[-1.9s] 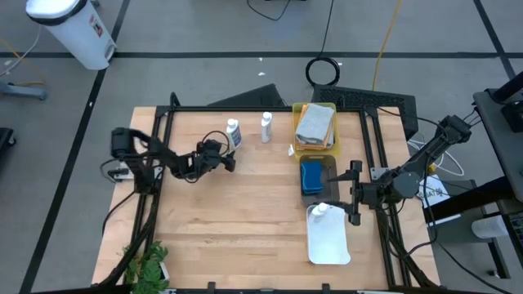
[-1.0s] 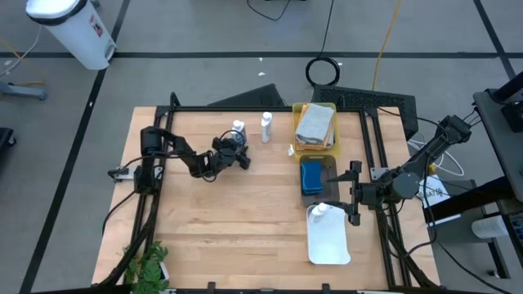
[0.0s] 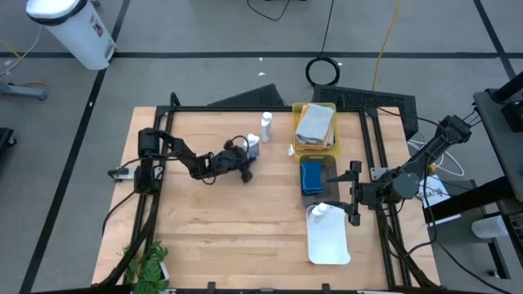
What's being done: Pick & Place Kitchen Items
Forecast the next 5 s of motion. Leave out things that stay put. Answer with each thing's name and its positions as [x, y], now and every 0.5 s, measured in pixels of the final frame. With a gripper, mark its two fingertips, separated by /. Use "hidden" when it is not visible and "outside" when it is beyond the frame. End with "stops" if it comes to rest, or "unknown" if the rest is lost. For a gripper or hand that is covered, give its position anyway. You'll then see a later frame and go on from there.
white bottle with blue label: [252, 148] [257, 159] [257, 161] [257, 163] stops
robot's left gripper: [249, 158]/[252, 163] [255, 172]/[256, 177] [256, 172]/[257, 177] stops

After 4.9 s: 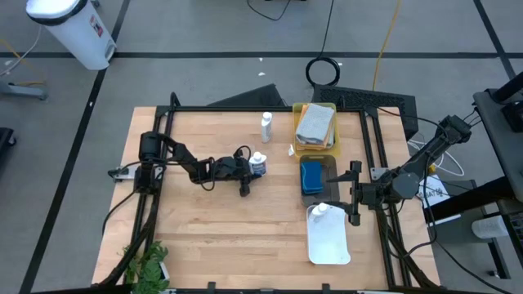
white bottle with blue label: [257, 164] [262, 170] [266, 176] [277, 182] [277, 182] [289, 198] [301, 214] [313, 230] [333, 228] [336, 225] [330, 217]
robot's left gripper: [257, 176]/[258, 181] [257, 175]/[258, 181] [265, 184]/[265, 190] [273, 188]/[273, 194] [273, 188]/[273, 194] [273, 187]/[273, 194] [274, 190]/[274, 202] stops
robot's right gripper: [326, 200]/[326, 182] [325, 200]/[326, 182] [302, 190]/[303, 174] [287, 191]/[286, 177] [278, 183]/[279, 169] [278, 182]/[278, 177] [289, 191]/[288, 186] [323, 226]/[320, 221] [341, 227]/[337, 223] [339, 228]/[336, 225] [332, 221]/[326, 209]

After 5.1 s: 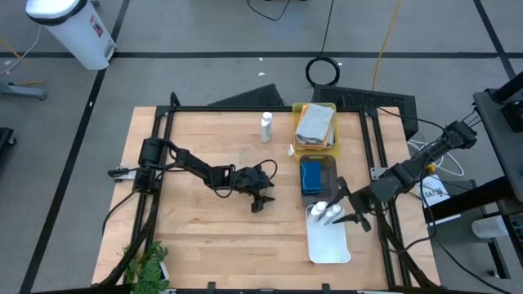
white bottle with pale label: [266, 127] [266, 127] [266, 127] [269, 126] [270, 125] [271, 125] [272, 127] [272, 134] [276, 148] [283, 165] [284, 170]
robot's left gripper: [275, 186]/[275, 199] [270, 160]/[274, 173] [256, 138]/[264, 148] [265, 136]/[273, 145] [270, 125]/[280, 133] [270, 129]/[273, 131] [273, 134]/[274, 135] [275, 139]/[276, 141] [275, 157]/[276, 160] [280, 170]/[281, 172] [282, 175]/[282, 177]
robot's right gripper: [333, 221]/[326, 209] [342, 219]/[335, 206] [343, 218]/[336, 205] [343, 218]/[336, 206] [342, 218]/[336, 206] [342, 218]/[335, 206] [342, 218]/[336, 206] [342, 218]/[335, 206] [338, 212]/[333, 199] stops

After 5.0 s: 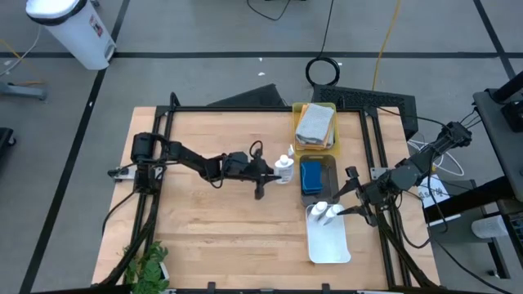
white bottle with pale label: [284, 170] [284, 180] [284, 180] [284, 180] [285, 181] [289, 184] [293, 187] [297, 191] [298, 198] [300, 205] [324, 229]
robot's left gripper: [282, 175]/[282, 177] [281, 185]/[281, 188] [282, 184]/[281, 187] [282, 184]/[281, 187] [282, 184]/[281, 187] [283, 184]/[283, 187] [291, 190]/[291, 193] [291, 191]/[291, 193] [291, 190]/[291, 193] [289, 196]/[287, 210] [288, 191]/[286, 207]
robot's right gripper: [338, 212]/[333, 199] [338, 212]/[333, 199] [338, 212]/[333, 199] [337, 213]/[332, 200] [335, 214]/[330, 202] [333, 207]/[329, 194] [318, 204]/[316, 191] [300, 187]/[299, 176] [299, 187]/[298, 182] [306, 204]/[304, 198] [332, 231]/[327, 226]

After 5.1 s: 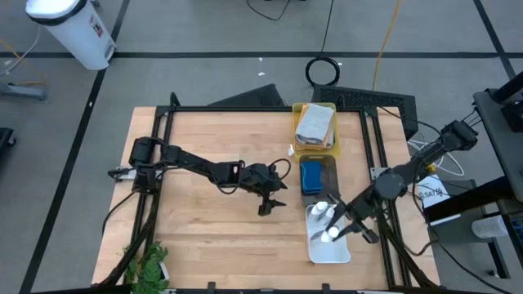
white bottle with pale label: [329, 234] [331, 246] [331, 242] stops
robot's left gripper: [288, 190]/[286, 206] [288, 191]/[286, 206] [288, 190]/[286, 206] [288, 188]/[287, 203] [258, 154]/[256, 172] [233, 151]/[235, 166] [228, 154]/[226, 169] [219, 152]/[218, 167] [214, 161]/[212, 176] stops
robot's right gripper: [332, 236]/[328, 232] [334, 250]/[330, 246] [335, 253]/[326, 243] [355, 233]/[343, 219] [365, 201]/[357, 185] [350, 184]/[347, 168] [343, 185]/[342, 170] [341, 186]/[340, 171] [334, 188]/[333, 174] [333, 179]/[333, 165] [327, 181]/[326, 168]

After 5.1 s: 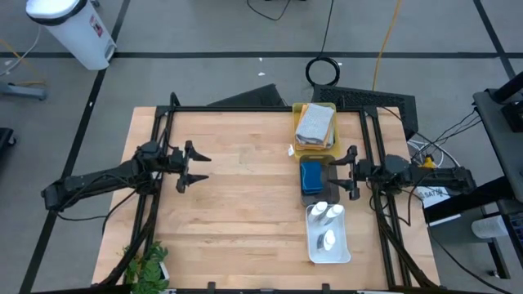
robot's left gripper: [212, 161]/[209, 177] [212, 163]/[209, 178] [207, 151]/[210, 165] stops

